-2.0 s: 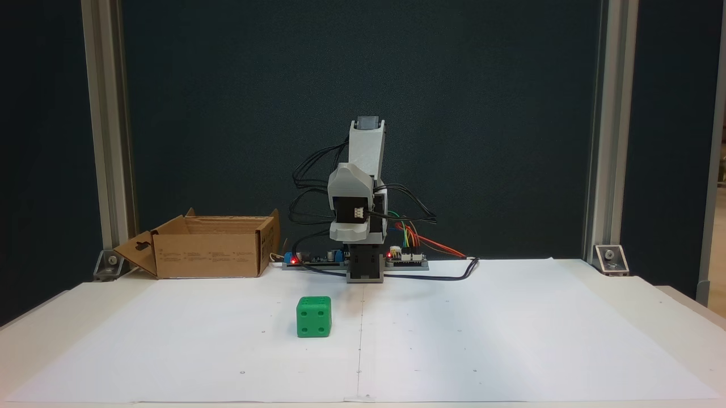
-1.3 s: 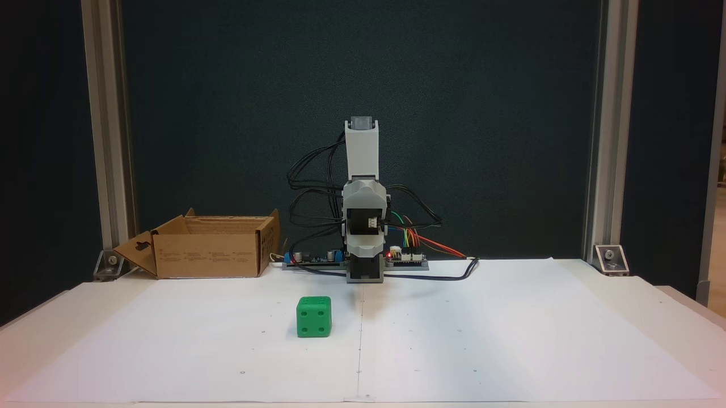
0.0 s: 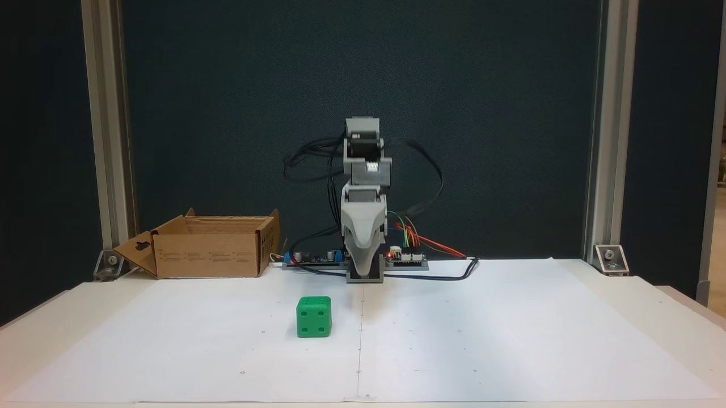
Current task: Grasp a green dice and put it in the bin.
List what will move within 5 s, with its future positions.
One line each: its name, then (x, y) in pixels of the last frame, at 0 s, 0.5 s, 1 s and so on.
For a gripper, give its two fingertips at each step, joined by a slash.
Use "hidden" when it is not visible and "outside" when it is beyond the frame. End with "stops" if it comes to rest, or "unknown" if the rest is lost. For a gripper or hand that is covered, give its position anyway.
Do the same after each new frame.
gripper: (365, 252)/(366, 270) (355, 218)/(359, 231) (322, 233)/(337, 235) (319, 255)/(328, 249) (324, 275)/(328, 263) (323, 287)/(327, 271) (322, 307)/(329, 289) (315, 316)/(326, 298) (317, 326)/(327, 305) (314, 337)/(323, 313) (309, 343)/(319, 318)

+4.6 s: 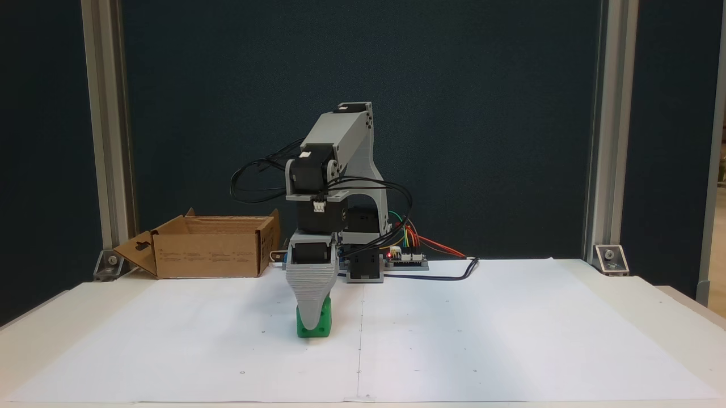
green dice: (314, 316) (314, 316) (314, 316) (314, 316) (315, 311) (315, 277) (304, 205) (228, 192) (219, 210) hidden hidden
gripper: (312, 338)/(322, 314) (310, 344)/(319, 319) (309, 346)/(319, 323) (307, 348)/(316, 327) (307, 342)/(313, 330) (309, 291)/(315, 283) (285, 225)/(297, 222) (208, 192)/(229, 195) (196, 227)/(213, 229) (172, 227)/(206, 234) (153, 101)/(190, 136)

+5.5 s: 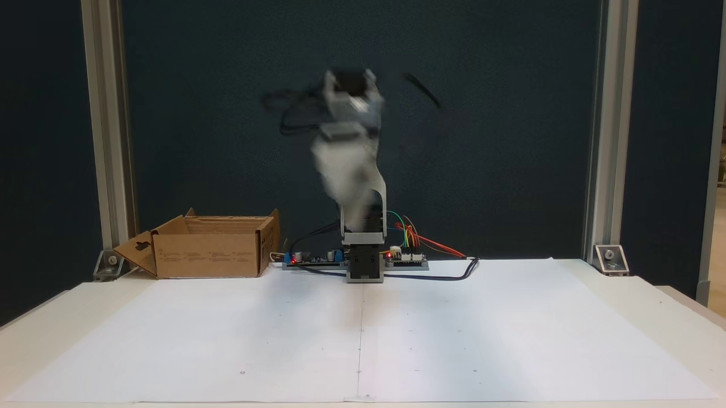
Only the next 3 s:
gripper: (337, 203)/(349, 223) (331, 242)/(344, 269) (339, 181)/(348, 228) (347, 160)/(354, 209) (349, 175)/(355, 222) stops

